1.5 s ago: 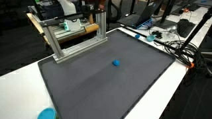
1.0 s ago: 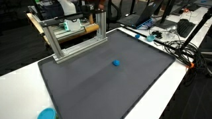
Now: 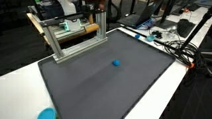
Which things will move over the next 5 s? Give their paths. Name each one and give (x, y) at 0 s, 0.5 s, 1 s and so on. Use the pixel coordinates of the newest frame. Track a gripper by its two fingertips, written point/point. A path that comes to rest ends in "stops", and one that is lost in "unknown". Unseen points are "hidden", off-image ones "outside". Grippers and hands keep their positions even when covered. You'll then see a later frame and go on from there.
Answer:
gripper: outside (83, 3)/(95, 1) (83, 5)/(95, 4) (84, 7)/(95, 5) (85, 7)/(96, 6) (85, 9)/(96, 7) (86, 10)/(97, 8) stops

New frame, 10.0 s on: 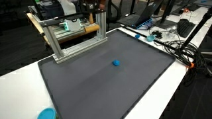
wooden hand roller: (91, 25) (91, 25) (91, 25) (91, 25) (92, 25) (92, 25) (92, 25) (92, 25) (92, 25) (102, 24) (113, 26)
gripper: (87, 10)/(94, 10) (87, 11)/(93, 10) (87, 11)/(94, 10) (84, 9)/(95, 7) (86, 9)/(93, 8) (86, 10)/(92, 9) (85, 9)/(93, 8) (87, 10)/(92, 9) (87, 10)/(93, 9) (97, 7)/(102, 6) (109, 6)/(115, 5)

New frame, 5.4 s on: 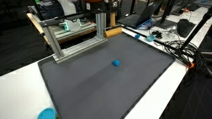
wooden hand roller: (113, 28) (116, 28) (121, 36) (118, 51) (117, 52) (115, 55) (113, 56) (115, 54) (118, 53) (119, 58) (118, 59)
gripper: (109, 8)/(115, 7) (111, 8)/(118, 7) (117, 17)/(123, 15) (116, 34)/(122, 33) (115, 37)/(120, 35) (113, 42)/(118, 40) (112, 44)/(116, 42) (112, 38)/(117, 36) (115, 39)/(120, 37) (115, 44)/(120, 41) (114, 45)/(120, 43)

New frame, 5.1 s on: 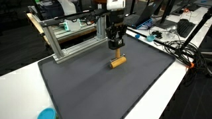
wooden hand roller: (118, 59) (127, 56) (114, 57) (116, 54) (116, 55) (116, 56) (115, 57) stops
gripper: (115, 45)/(120, 43) (123, 41)/(129, 38) (111, 41)/(117, 40) (114, 40)/(119, 38) (113, 41)/(118, 39) (113, 41)/(118, 39) (112, 42)/(117, 40) (112, 43)/(118, 41) stops

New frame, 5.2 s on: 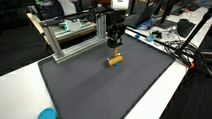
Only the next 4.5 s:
wooden hand roller: (115, 58) (114, 58) (113, 58) (112, 58) (111, 58) (109, 58) (107, 57) (106, 55) (110, 52) (113, 51)
gripper: (113, 44)/(118, 42) (112, 44)/(117, 42) (111, 44)/(116, 43) (111, 44)/(116, 43) (110, 44)/(115, 43) (109, 45)/(113, 43) (108, 45)/(112, 43) (103, 44)/(108, 41) (108, 34)/(113, 32) (109, 36)/(114, 34)

